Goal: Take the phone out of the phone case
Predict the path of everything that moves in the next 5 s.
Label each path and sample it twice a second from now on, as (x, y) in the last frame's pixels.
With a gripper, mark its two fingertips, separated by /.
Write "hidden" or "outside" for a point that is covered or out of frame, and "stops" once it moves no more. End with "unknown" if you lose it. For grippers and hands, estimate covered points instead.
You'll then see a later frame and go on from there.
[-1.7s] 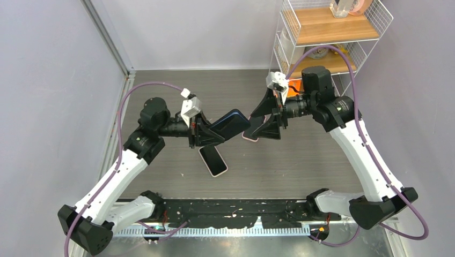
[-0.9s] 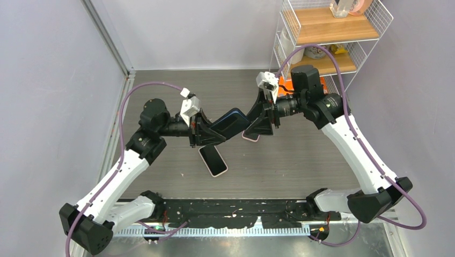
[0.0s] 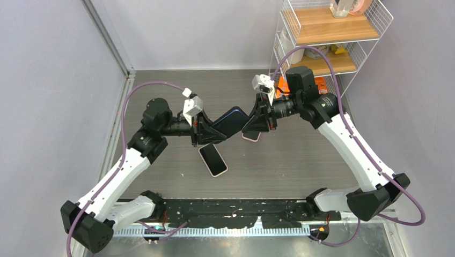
dark blue phone: (227, 124) (227, 137) (226, 145) (226, 150) (227, 153) (227, 157) (227, 158) (228, 149) (230, 145) stops
black phone case: (227, 124) (227, 137) (226, 145) (226, 150) (227, 153) (227, 157) (227, 158) (228, 149) (230, 145) stops
robot's left gripper: (227, 134)/(227, 137) (224, 145)/(224, 149) (224, 152)/(224, 155) (224, 155)/(223, 159) (225, 158)/(224, 161) (225, 161)/(224, 164) (224, 162)/(223, 166) (225, 152)/(224, 156) (227, 150)/(226, 153) stops
robot's right gripper: (242, 130)/(241, 128) (242, 146)/(241, 143) (244, 155)/(243, 151) (245, 159)/(243, 154) (246, 163)/(244, 158) (249, 168)/(246, 164) (251, 166)/(249, 163) (254, 166)/(248, 146) (247, 159)/(243, 145) (245, 154)/(243, 147) (245, 153)/(244, 148)

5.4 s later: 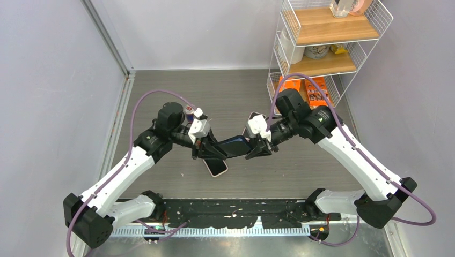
dark blue phone: (229, 148) (229, 151) (229, 152) (227, 162) (228, 160) (230, 145) (230, 143) stops
black phone case: (229, 148) (229, 151) (229, 152) (227, 162) (228, 160) (230, 145) (230, 143) stops
robot's left gripper: (227, 155)/(226, 158) (225, 158)/(224, 161) (225, 158)/(224, 162) (223, 169)/(221, 172) (223, 162)/(222, 165) (225, 151)/(224, 154) (225, 149)/(225, 152) stops
robot's right gripper: (246, 156)/(244, 151) (245, 159)/(243, 154) (247, 159)/(244, 155) (248, 155)/(248, 155) (252, 156)/(249, 149) (260, 156)/(257, 144) (252, 151)/(250, 141) stops

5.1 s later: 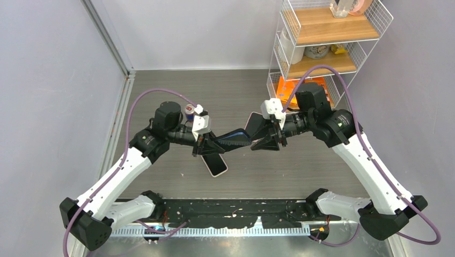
dark blue phone: (230, 141) (229, 141) (229, 142) (230, 141) (232, 141) (233, 141) (234, 149) (234, 149) (234, 149) (236, 150) (240, 153)
black phone case: (230, 141) (229, 141) (229, 142) (230, 141) (232, 140) (233, 140) (233, 148) (233, 148) (234, 149) (235, 149) (238, 151)
robot's left gripper: (225, 148)/(225, 151) (225, 149)/(225, 152) (225, 149)/(225, 153) (225, 148)/(225, 151) (228, 146)/(228, 148) (227, 138)/(229, 147) (228, 119)/(232, 139) (236, 120)/(242, 133) (240, 124)/(246, 137) (242, 125)/(248, 137) (247, 129)/(252, 140)
robot's right gripper: (251, 147)/(250, 139) (250, 148)/(249, 140) (249, 146)/(248, 138) (247, 147)/(246, 142) (243, 145)/(243, 141) (242, 143)/(242, 141) (246, 150)/(246, 148) (246, 149)/(246, 148) (247, 149)/(247, 147) (248, 150)/(248, 149) (251, 152)/(250, 151)

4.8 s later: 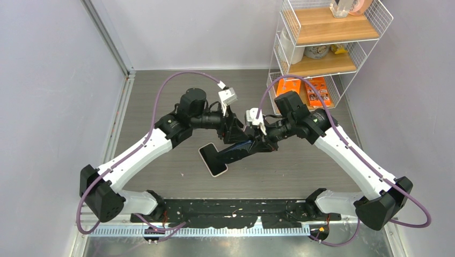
dark blue phone: (237, 151) (242, 154) (241, 153) (245, 152) (248, 156) (249, 156) (249, 156) (250, 157) (252, 157) (257, 163) (261, 169)
black phone case: (236, 150) (240, 152) (239, 151) (213, 147) (183, 149) (172, 156) (166, 161) stops
robot's left gripper: (244, 127)/(249, 138) (249, 132)/(253, 143) (252, 140)/(253, 141) (221, 134)/(222, 135) (185, 133)/(186, 134) (171, 141)/(172, 141) (168, 147)/(169, 146) (165, 148)/(170, 146) (158, 149)/(170, 145) (148, 140)/(167, 137) (148, 137)/(168, 135)
robot's right gripper: (249, 151)/(249, 150) (252, 154)/(251, 152) (253, 152)/(253, 151) (258, 153)/(258, 151) (259, 156)/(259, 154) (260, 156)/(259, 154) (260, 157)/(259, 155) (260, 157)/(260, 155) (260, 156)/(260, 155) (264, 159)/(264, 158) (267, 166)/(267, 164)

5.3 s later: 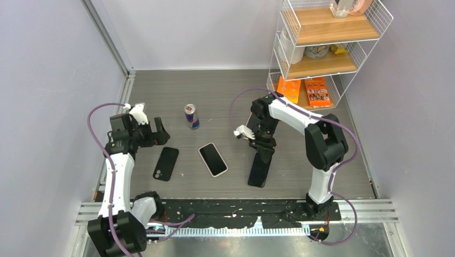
dark blue phone: (260, 169) (257, 166) (254, 164) stops
robot's left gripper: (150, 137)/(169, 135) (150, 137)/(169, 136) (150, 137)/(169, 136) (149, 136)/(169, 137) (142, 135)/(163, 135) (136, 132)/(158, 132) stops
robot's right gripper: (266, 162)/(265, 159) (261, 158)/(261, 155) (256, 155)/(257, 149) (252, 156)/(253, 146) (239, 151)/(245, 135) (228, 150)/(239, 138) (214, 163)/(225, 149) (211, 165)/(224, 152) (207, 167)/(219, 155) (201, 169)/(214, 157) (201, 167)/(215, 155)

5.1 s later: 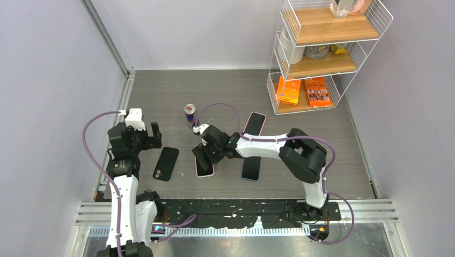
phone in pale pink case: (204, 160) (204, 160) (204, 160) (204, 160) (204, 160) (204, 160) (204, 160) (204, 160) (209, 160) (220, 160) (223, 160)
robot's left gripper: (138, 133)/(160, 133) (172, 140)/(190, 140) (189, 150)/(208, 148) (197, 154)/(216, 153) (194, 157)/(214, 155) (193, 157)/(213, 155) (195, 158)/(214, 157) (196, 159)/(213, 159) (199, 157)/(215, 159) (216, 155)/(229, 165) (218, 153)/(230, 164)
robot's right gripper: (202, 166)/(216, 154) (225, 139)/(239, 126) (241, 134)/(255, 121) (248, 131)/(262, 120) (247, 131)/(261, 120) (246, 131)/(260, 120) (246, 132)/(260, 122) (246, 132)/(260, 122) (246, 132)/(260, 121) (250, 128)/(265, 120) (253, 127)/(266, 122)

